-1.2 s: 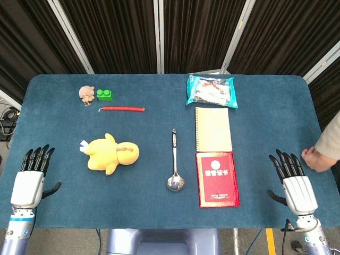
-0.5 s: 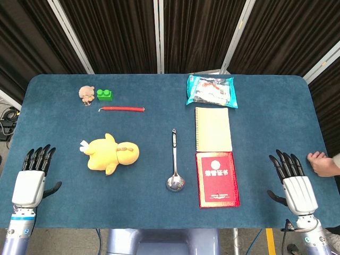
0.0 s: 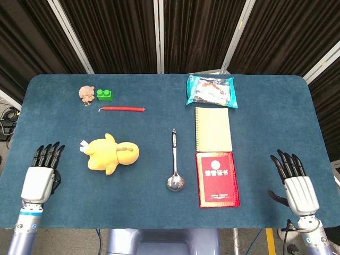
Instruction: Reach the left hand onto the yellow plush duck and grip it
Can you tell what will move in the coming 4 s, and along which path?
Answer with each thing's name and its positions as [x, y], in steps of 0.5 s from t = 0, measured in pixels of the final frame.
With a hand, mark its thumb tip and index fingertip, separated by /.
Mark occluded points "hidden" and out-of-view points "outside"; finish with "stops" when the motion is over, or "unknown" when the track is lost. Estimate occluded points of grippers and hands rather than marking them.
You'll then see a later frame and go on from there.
left robot hand: [56, 171]/[64, 146] [82, 165]/[92, 142] [98, 164]/[108, 142] [110, 162]/[122, 141] [118, 164]/[130, 142] [115, 165]/[127, 143] [98, 166]/[108, 144] [108, 166]/[119, 145] [119, 165]/[130, 143]

